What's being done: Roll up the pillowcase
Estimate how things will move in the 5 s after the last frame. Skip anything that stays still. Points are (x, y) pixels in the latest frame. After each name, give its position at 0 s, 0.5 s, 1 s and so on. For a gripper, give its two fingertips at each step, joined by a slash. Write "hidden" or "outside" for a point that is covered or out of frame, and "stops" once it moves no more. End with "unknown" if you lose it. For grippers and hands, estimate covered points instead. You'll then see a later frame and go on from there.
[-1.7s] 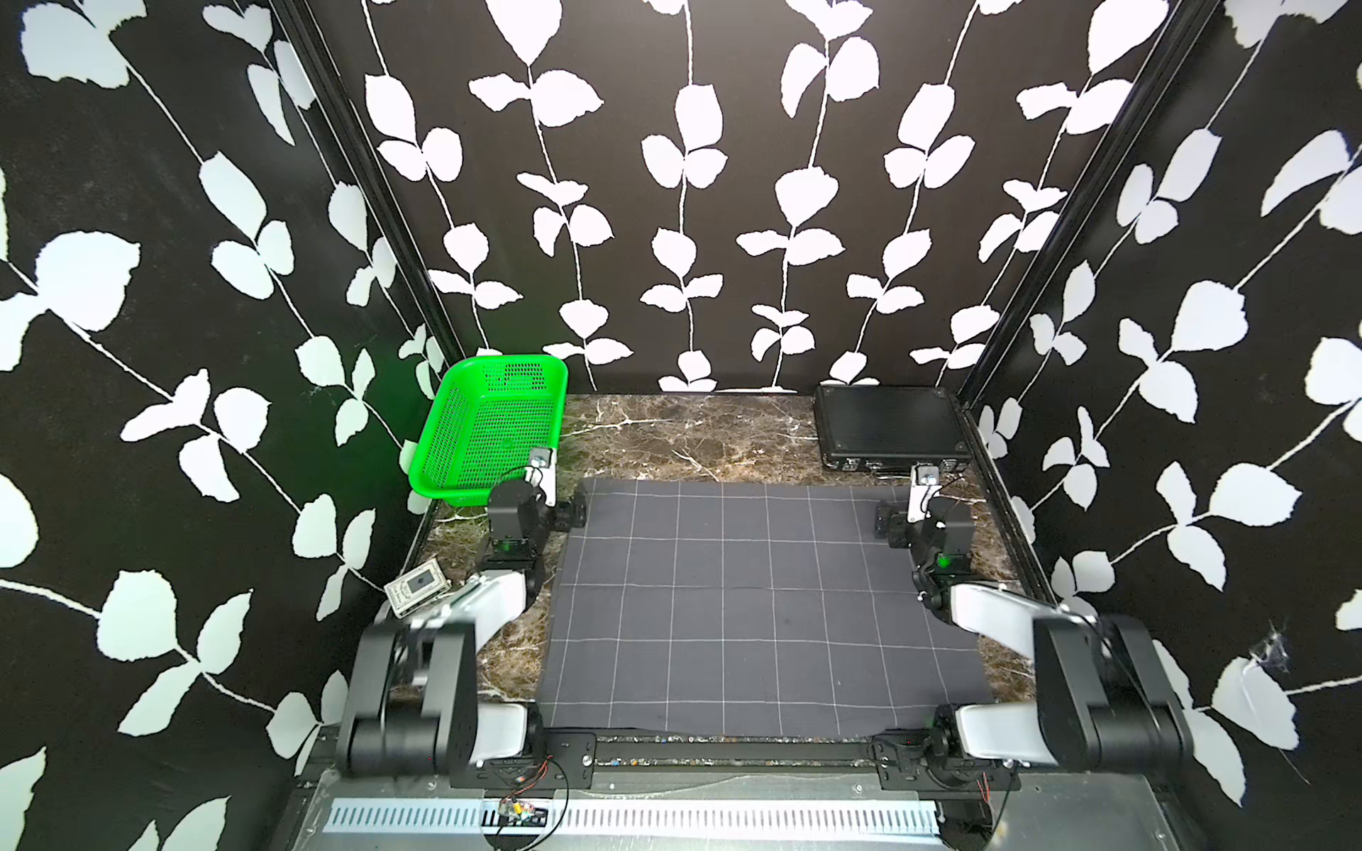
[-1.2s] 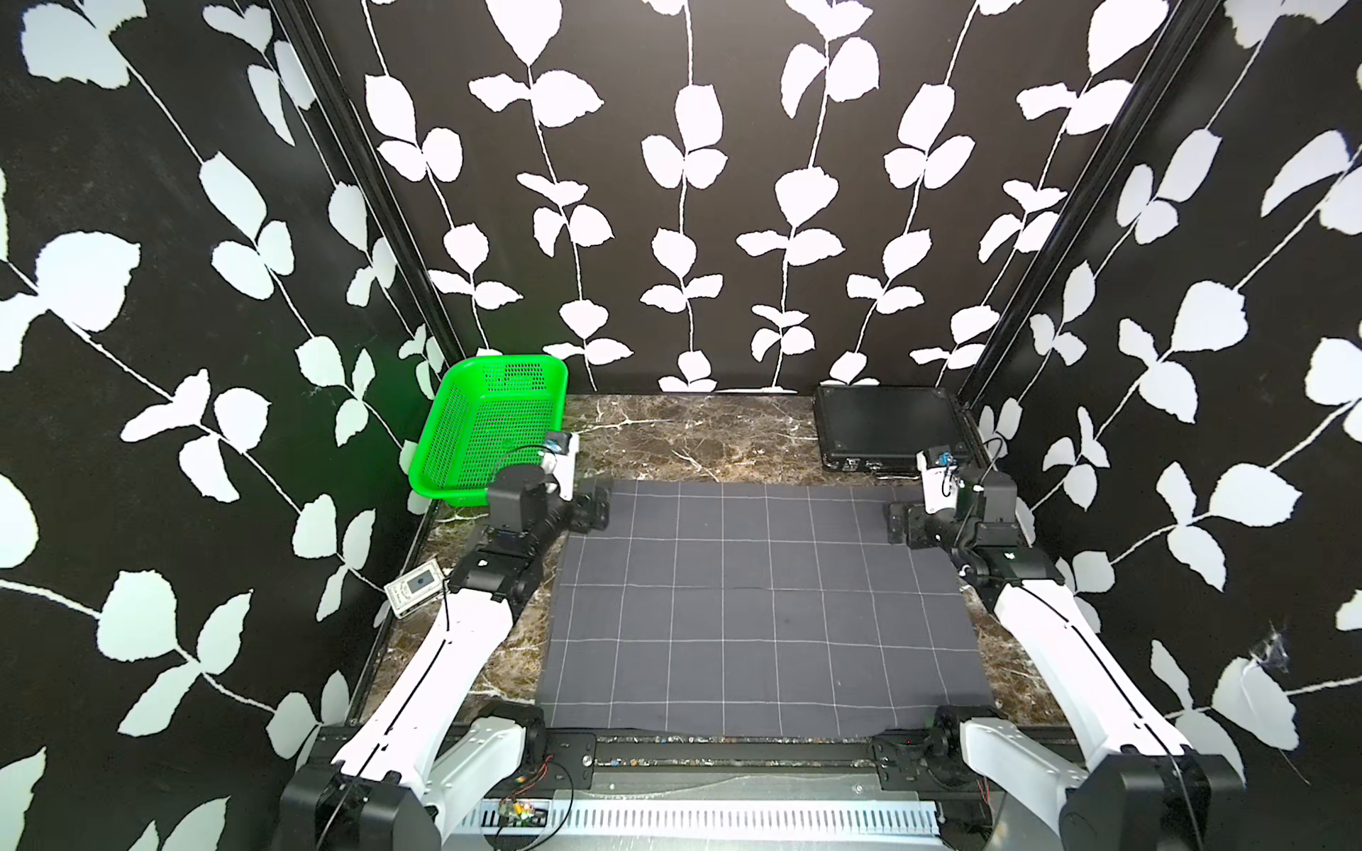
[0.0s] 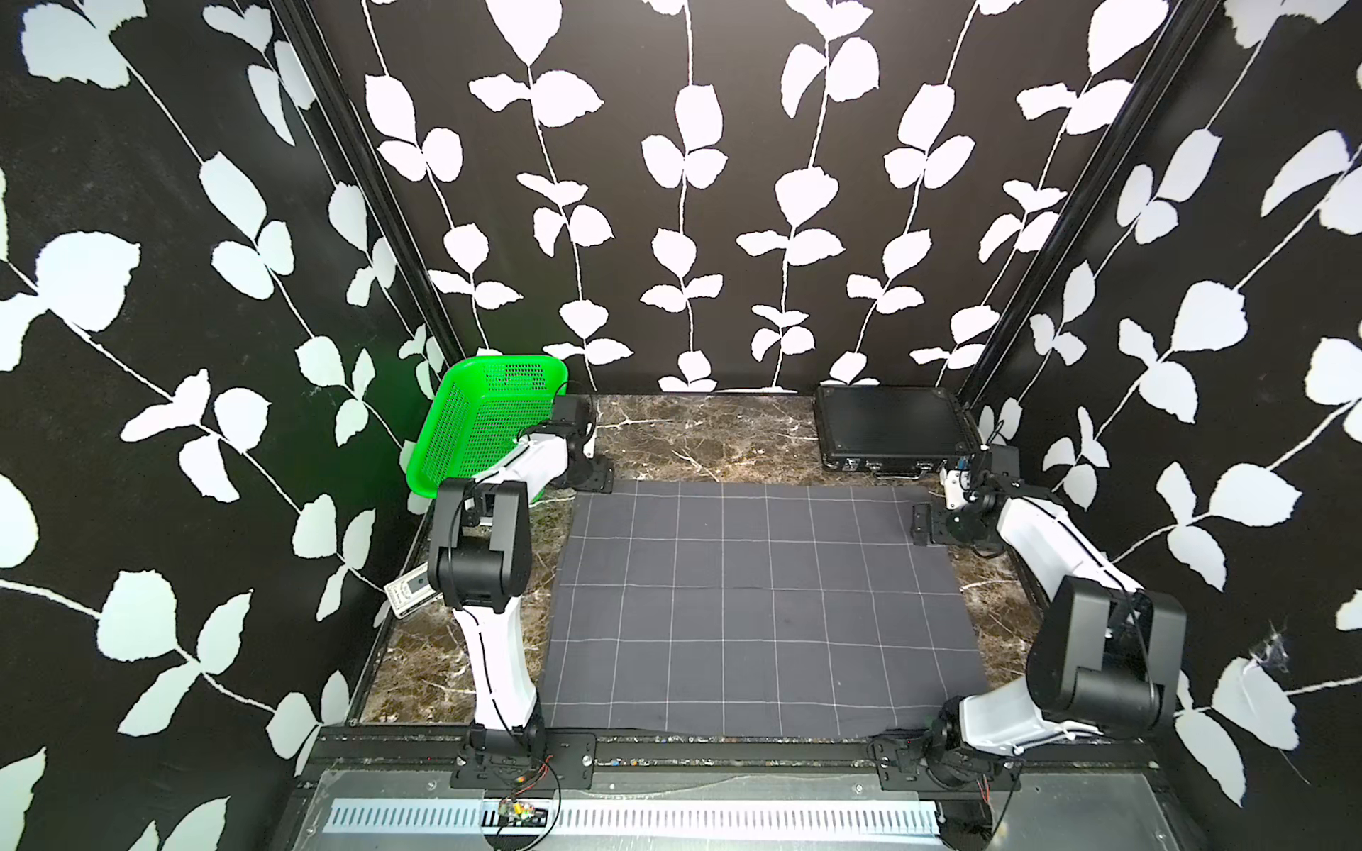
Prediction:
grey checked pillowcase: (756, 608) (756, 608) (756, 608) (756, 608) (756, 608) (757, 608) (758, 608) (764, 598) (769, 587) stops
left gripper: (611, 468)/(609, 491) (606, 472)/(604, 496) (602, 468)/(600, 487) (600, 474)/(598, 491) (600, 474)/(596, 486) (600, 473)/(598, 478) (598, 472)/(596, 477) (607, 455)/(604, 461) (602, 463)/(600, 469) (595, 477)/(591, 484) (585, 512)/(581, 519)
right gripper: (915, 513)/(915, 540) (909, 513)/(911, 543) (900, 498)/(900, 523) (898, 496)/(898, 519) (899, 493)/(899, 507) (904, 490)/(904, 498) (910, 488)/(910, 494) (926, 470)/(926, 477) (938, 485)/(938, 491) (947, 508)/(949, 514) (953, 549)/(957, 555)

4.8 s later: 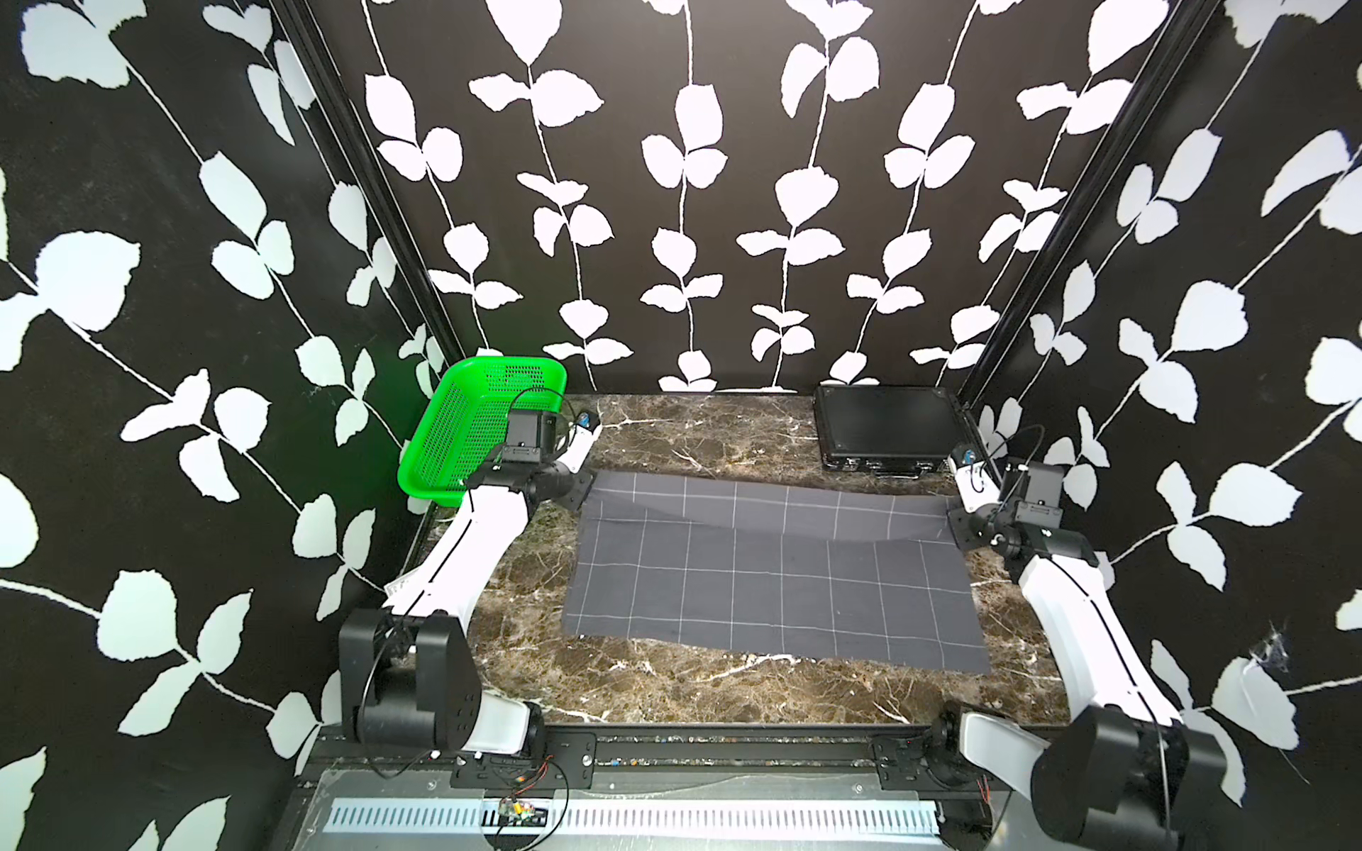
grey checked pillowcase: (775, 570) (778, 590) (779, 595) (778, 600) (778, 605) stops
left gripper: (589, 487)/(585, 494) (587, 556)/(583, 563) (587, 592)/(581, 599) (583, 608)/(572, 616) (578, 619)/(561, 630) (576, 627)/(553, 640) (599, 589)/(576, 600) (632, 575)/(606, 585) (636, 579)/(611, 587) (641, 587)/(616, 595) (646, 608)/(619, 615)
right gripper: (953, 523)/(956, 530) (951, 589)/(955, 595) (949, 621)/(955, 627) (946, 630)/(957, 638) (941, 633)/(960, 644) (931, 634)/(957, 647) (859, 609)/(887, 617) (852, 619)/(881, 625) (851, 642)/(882, 646) (818, 636)/(848, 640) (756, 598)/(784, 606)

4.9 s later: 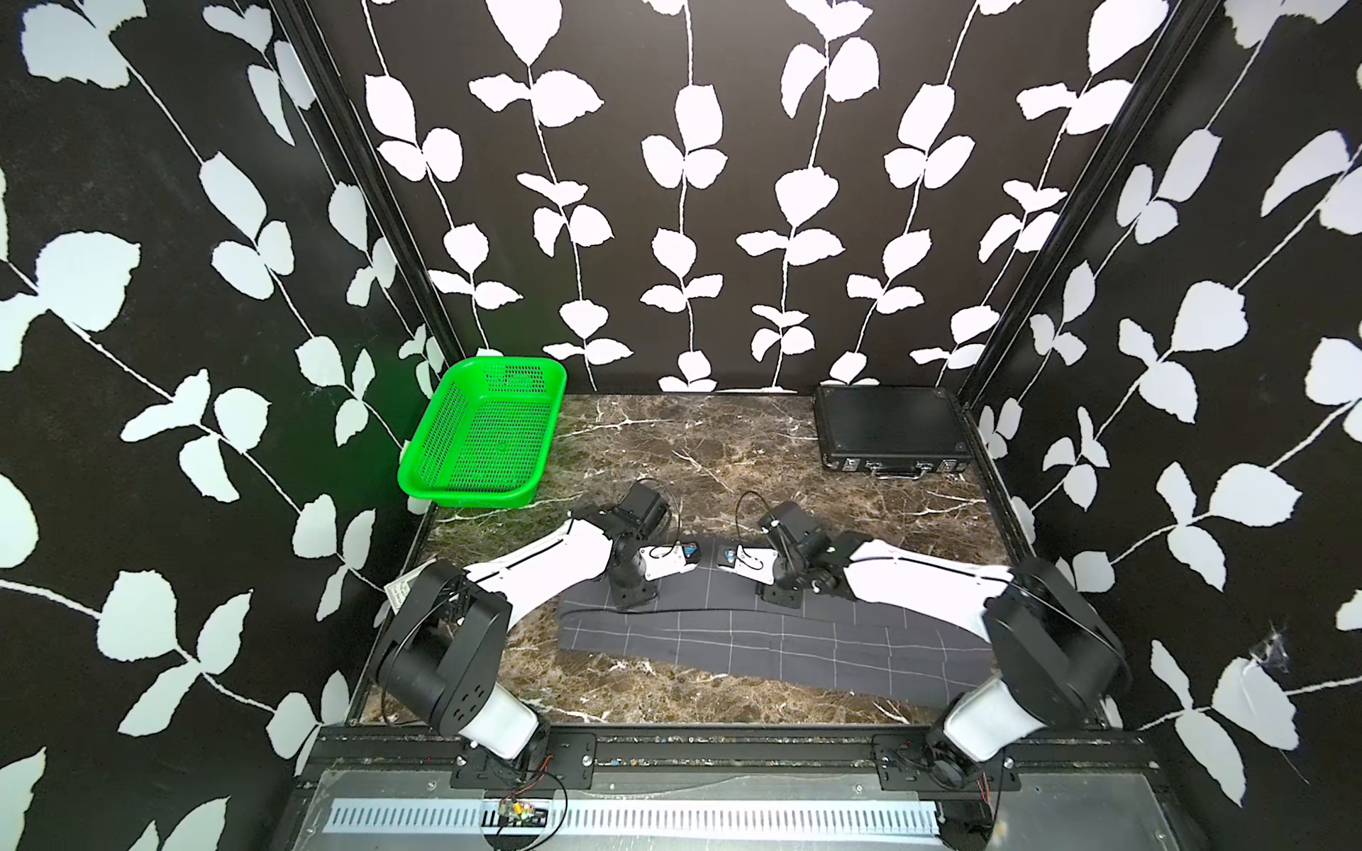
grey checked pillowcase: (777, 615) (773, 615) (771, 615) (769, 614) (767, 613) (760, 603) (751, 586) (743, 572) stops
left gripper: (649, 600)/(624, 606) (640, 622)/(612, 627) (634, 625)/(606, 629) (633, 621)/(606, 626) (635, 617)/(608, 623) (635, 611)/(608, 619) (632, 604)/(607, 614) (632, 595)/(610, 608) (644, 579)/(626, 593) (655, 563)/(642, 577) (668, 552)/(655, 569)
right gripper: (766, 598)/(794, 606) (749, 613)/(776, 619) (753, 660)/(781, 657) (776, 670)/(803, 665) (805, 646)/(833, 646) (828, 624)/(855, 628) (846, 605)/(873, 611) (861, 589)/(888, 598) (866, 588)/(893, 601) (871, 587)/(897, 604) (880, 602)/(908, 617)

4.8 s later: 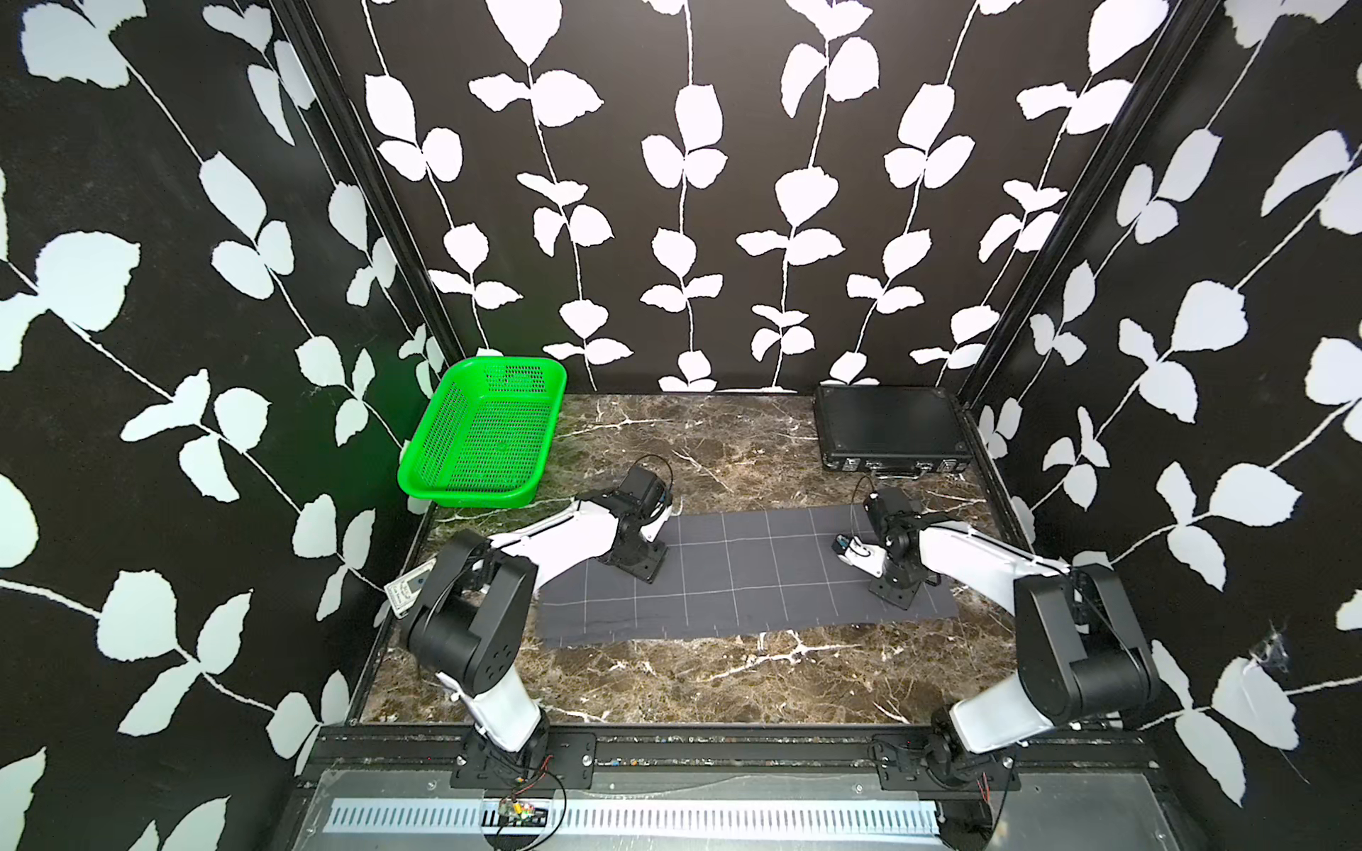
grey checked pillowcase: (743, 572) (751, 562) (760, 543) (760, 543) (760, 543) (763, 553) (755, 559) (739, 556) stops
left gripper: (660, 564)/(647, 581) (681, 534)/(668, 551) (687, 498)/(675, 513) (683, 512)/(672, 528) (678, 527)/(669, 544) (671, 505)/(661, 521) (663, 481)/(652, 496) (658, 474)/(644, 488) (667, 484)/(651, 499) (712, 554)/(692, 572) (740, 620)/(718, 639)
right gripper: (877, 591)/(905, 608) (885, 617)/(913, 630) (862, 617)/(890, 632) (868, 593)/(893, 609) (874, 569)/(897, 585) (849, 595)/(874, 610) (812, 623)/(838, 635) (792, 634)/(820, 642) (840, 663)/(869, 661) (858, 690)/(883, 680) (868, 708)/(892, 694)

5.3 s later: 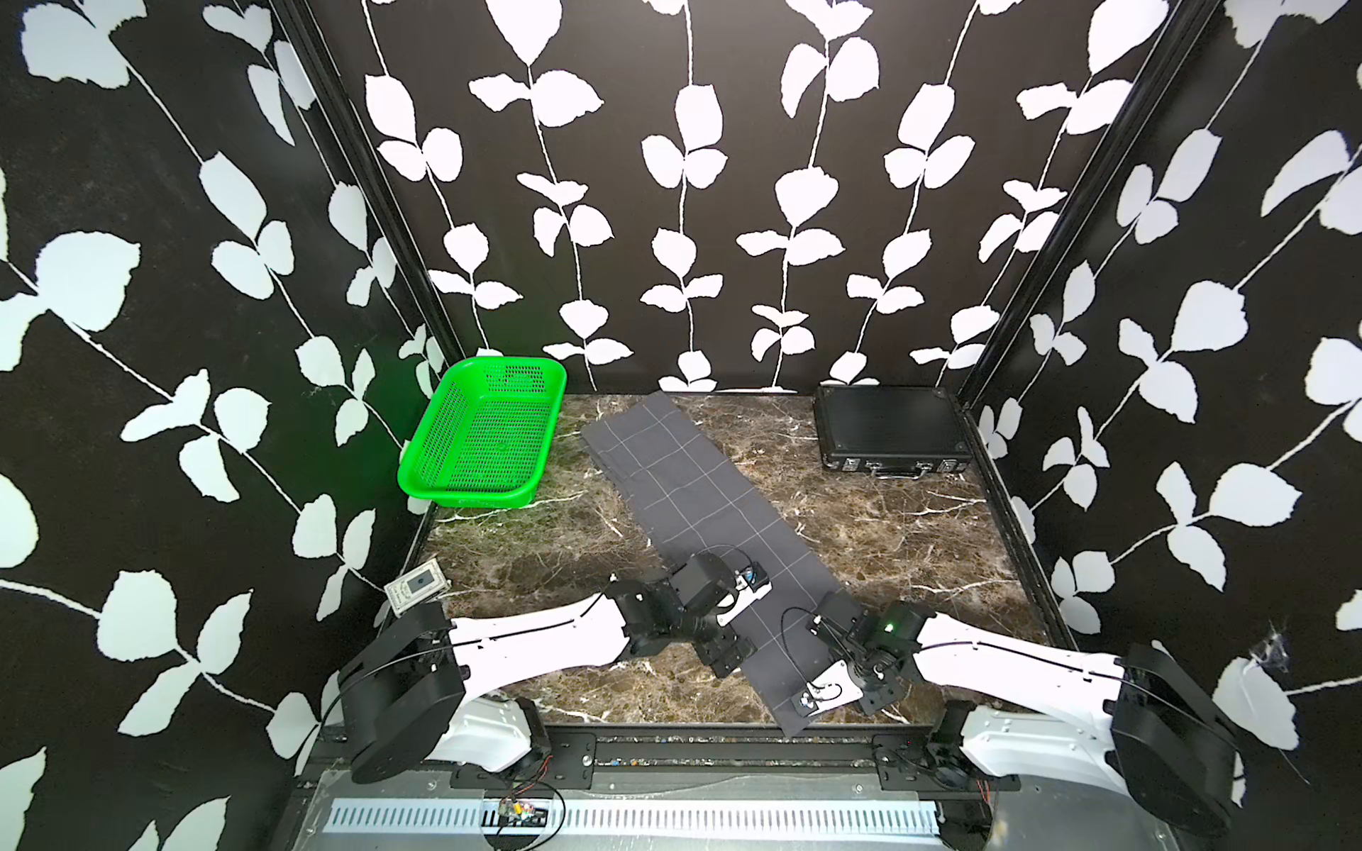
grey checked pillowcase: (743, 560) (739, 556) (736, 553) (731, 546) (727, 540) stops
left gripper: (743, 657)/(719, 674) (736, 667)/(714, 683) (730, 677)/(709, 691) (721, 682)/(699, 699) (723, 683)/(701, 702) (739, 676)/(719, 695) (751, 660)/(732, 680) (764, 661)/(742, 679) (787, 685)/(759, 695) (805, 691)/(776, 697) (802, 686)/(774, 691)
right gripper: (868, 711)/(892, 698) (860, 694)/(878, 685) (851, 677)/(864, 672) (823, 650)/(833, 645) (809, 633)/(821, 630) (801, 621)/(823, 623) (810, 605)/(835, 610) (819, 588)/(844, 599) (832, 569)/(856, 587) (849, 556)/(873, 578) (854, 558)/(878, 581)

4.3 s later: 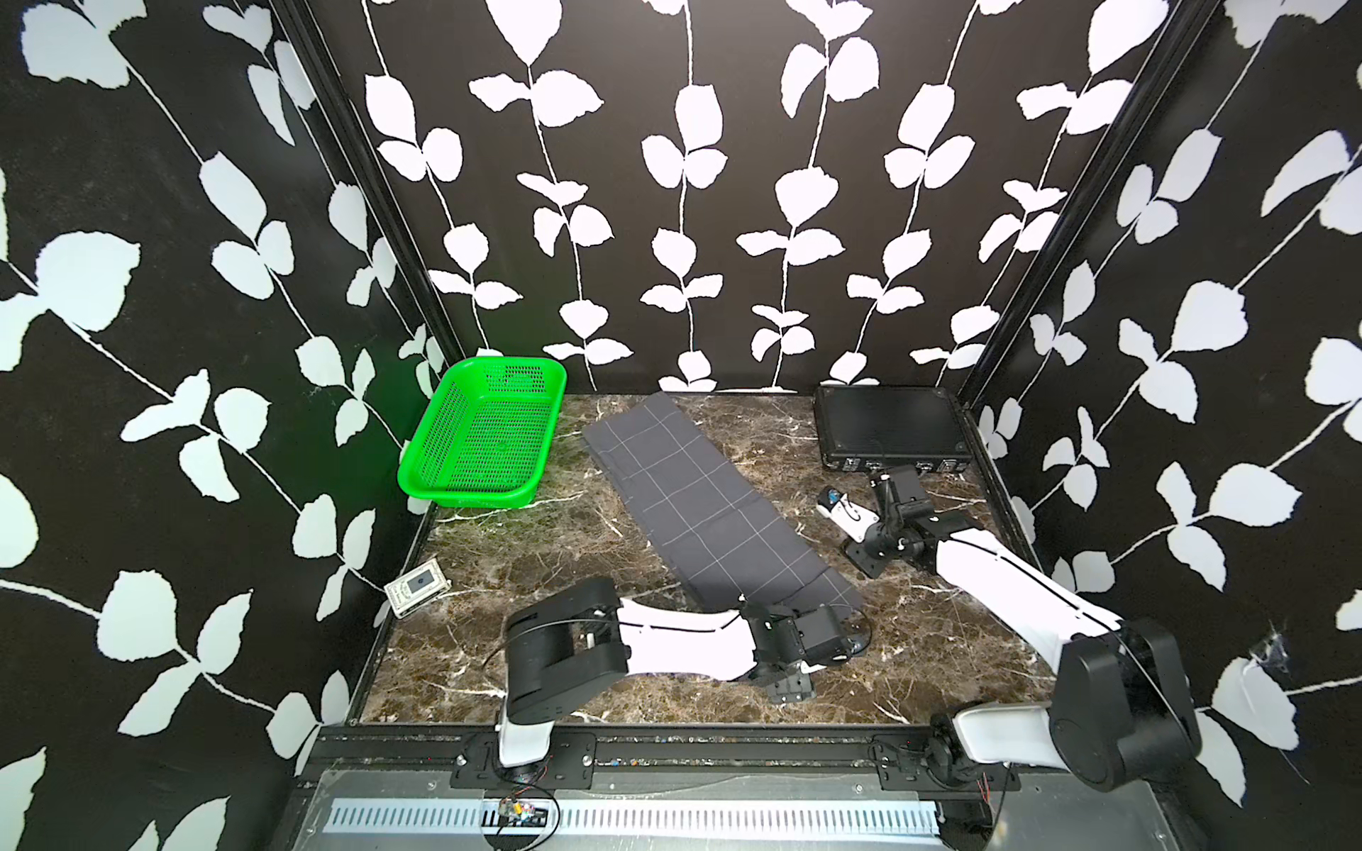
left gripper: (807, 694)/(777, 700) (803, 688)/(775, 694) (800, 683)/(773, 687) (778, 662)/(759, 668) (756, 640)/(745, 649) (736, 621)/(728, 630) (733, 606)/(721, 618) (736, 590)/(719, 607) (729, 582)/(714, 598) (736, 611)/(720, 625) (726, 624)/(711, 635)
right gripper: (847, 555)/(870, 577) (852, 557)/(876, 580) (858, 560)/(881, 583) (860, 568)/(885, 592) (861, 577)/(889, 600) (860, 580)/(887, 603) (839, 576)/(864, 599) (810, 572)/(835, 593) (809, 572)/(831, 592) (812, 571)/(835, 591) (813, 608)/(843, 620)

